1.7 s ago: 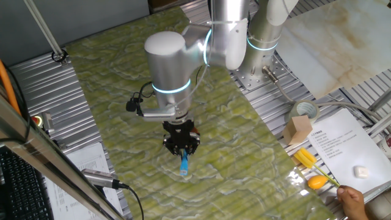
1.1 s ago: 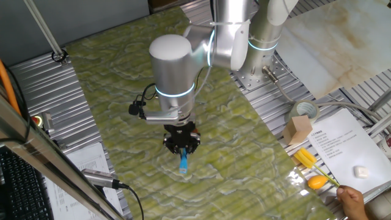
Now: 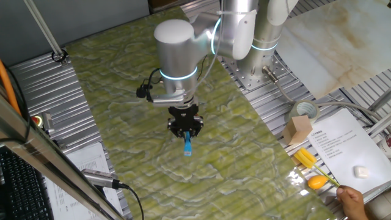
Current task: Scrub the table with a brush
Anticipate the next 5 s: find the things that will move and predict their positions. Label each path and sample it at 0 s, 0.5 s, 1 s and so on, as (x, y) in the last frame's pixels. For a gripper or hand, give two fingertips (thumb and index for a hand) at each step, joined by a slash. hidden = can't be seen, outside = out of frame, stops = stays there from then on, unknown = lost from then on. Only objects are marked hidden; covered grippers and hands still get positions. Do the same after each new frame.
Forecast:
brown bristle brush with blue handle: (188, 128) (194, 134) (200, 140) (205, 145) (203, 144) (197, 141) (192, 135) (190, 132) (192, 133) stops
gripper: (190, 140)/(186, 141) (194, 148)/(190, 148) (197, 156)/(193, 155) (198, 159)/(194, 158) (198, 157)/(194, 156) (197, 155)/(193, 155) (194, 149)/(190, 149) (193, 148)/(189, 148) (193, 148)/(189, 148) (195, 147)/(191, 146) (200, 144)/(196, 144)

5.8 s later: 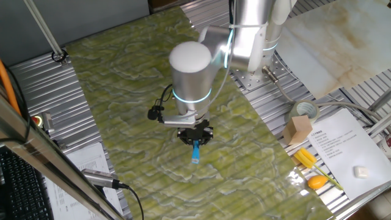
brown bristle brush with blue handle: (196, 133) (194, 142) (192, 149) (190, 155) (190, 157) (192, 155) (199, 148) (195, 153) (198, 149) stops
gripper: (199, 146)/(195, 146) (195, 152)/(191, 152) (194, 160)/(190, 161) (192, 169)/(187, 169) (190, 174)/(186, 174) (194, 168)/(190, 168) (202, 160)/(197, 160) (196, 167)/(192, 166) (198, 164)/(194, 164) (201, 162)/(196, 162) (193, 171)/(188, 171)

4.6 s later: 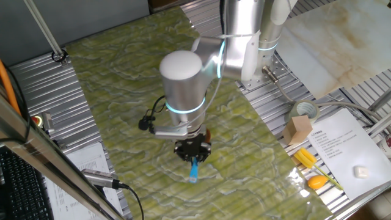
brown bristle brush with blue handle: (197, 150) (197, 150) (197, 150) (200, 147) (193, 155) (192, 158) (201, 149) (201, 150) (196, 156) (191, 159) (187, 161)
gripper: (199, 163)/(195, 163) (193, 171)/(189, 171) (199, 164)/(195, 164) (202, 162)/(197, 162) (192, 172)/(188, 172) (193, 172)/(188, 172) (201, 164)/(197, 163) (203, 163)/(199, 162) (195, 172)/(191, 172) (191, 177)/(187, 177) (191, 177)/(186, 177)

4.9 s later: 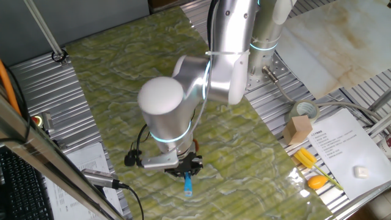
brown bristle brush with blue handle: (188, 161) (186, 160) (189, 155) (192, 151) (190, 157) (189, 155) (188, 153) (195, 152) (248, 155) (274, 181) (278, 188)
human hand: outside outside outside outside outside (193, 180)/(202, 175) (190, 177)/(197, 171) (197, 178)/(203, 175) (252, 188)/(247, 180) (272, 211)/(268, 205) (276, 216)/(271, 212)
gripper: (191, 176)/(186, 177) (191, 176)/(187, 177) (193, 172)/(189, 173) (197, 166)/(193, 167) (198, 165)/(193, 165) (202, 157)/(188, 157) (184, 141)/(177, 141) (159, 133)/(159, 133) (157, 133)/(157, 133) (156, 131)/(156, 131) (140, 112)/(140, 112)

